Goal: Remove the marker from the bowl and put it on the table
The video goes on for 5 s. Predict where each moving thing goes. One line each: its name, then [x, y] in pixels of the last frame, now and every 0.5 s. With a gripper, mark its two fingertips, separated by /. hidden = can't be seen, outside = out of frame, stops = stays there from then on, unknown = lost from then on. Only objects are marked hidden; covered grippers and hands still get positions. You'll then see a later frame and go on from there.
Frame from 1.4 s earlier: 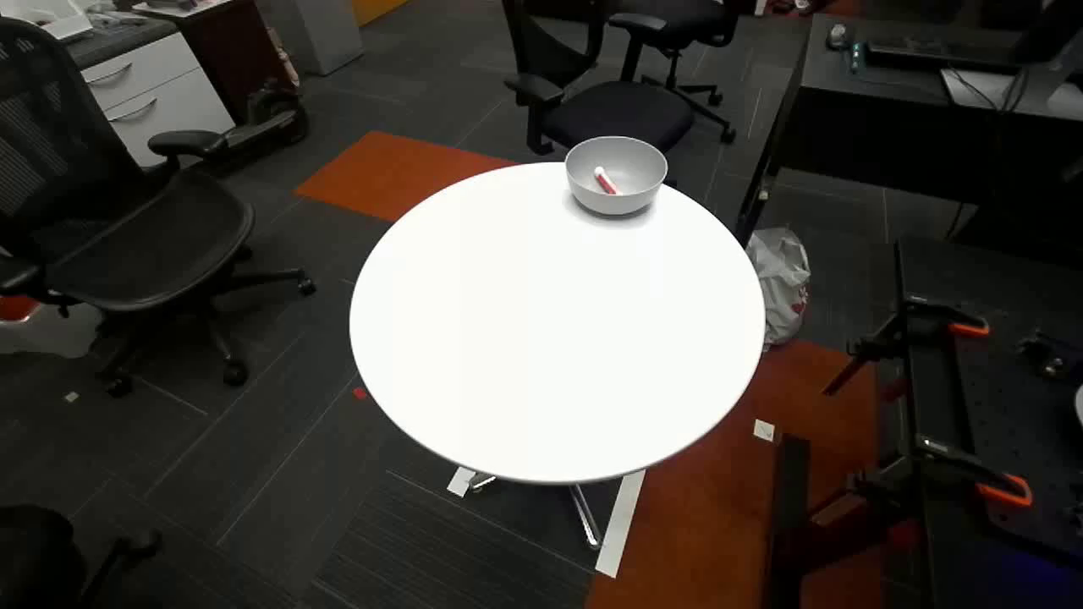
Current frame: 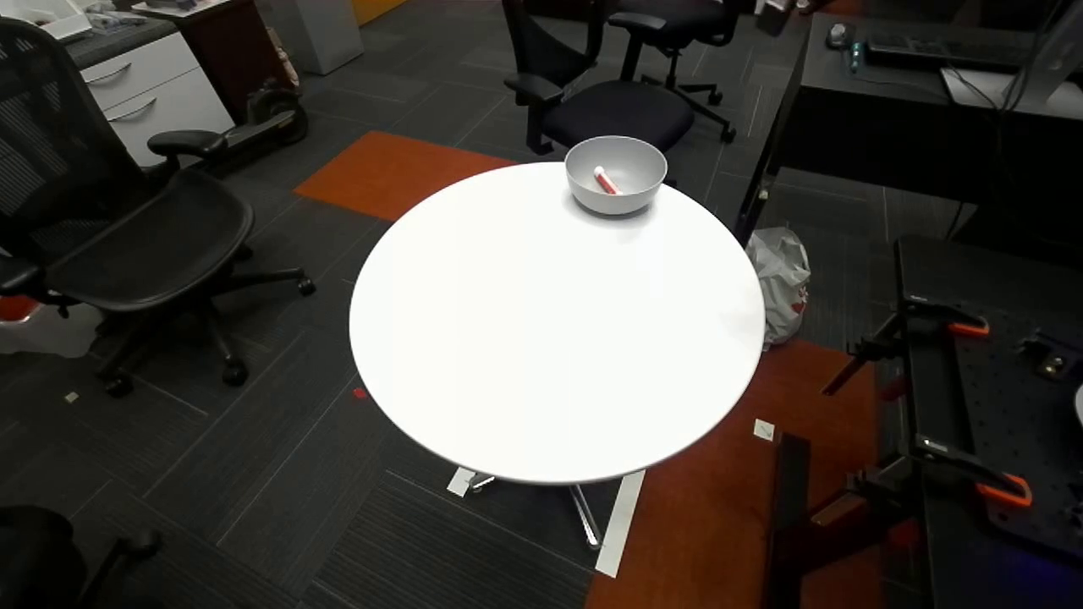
gripper: outside/[767, 26] [709, 38]/[655, 66] [672, 86]/[620, 105] [663, 95]/[612, 114] [661, 105]/[610, 120] [645, 122]/[597, 135] [638, 142]/[593, 156] [638, 157]/[594, 171] [637, 166]/[593, 182] [625, 180]/[603, 188] [616, 179]/[607, 182]

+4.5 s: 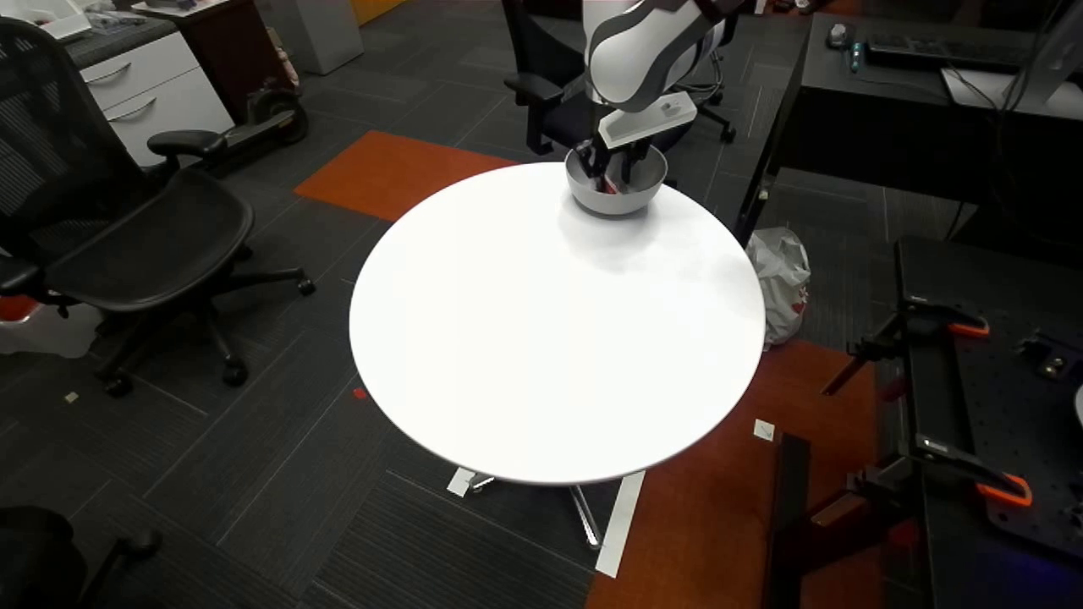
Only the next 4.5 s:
red and white marker: [609, 184] [614, 179] [613, 149] [606, 163] [589, 236] [578, 314] [569, 354] [556, 362] [547, 368] [545, 370]
gripper: [626, 179]/[602, 188] [617, 180]/[607, 183] [609, 138]/[599, 142] [600, 143]/[589, 146] [578, 224]/[567, 230] [560, 300]/[551, 310] [548, 339]/[541, 351] [535, 344]/[527, 356] [535, 305]/[505, 343] [539, 258]/[500, 308]

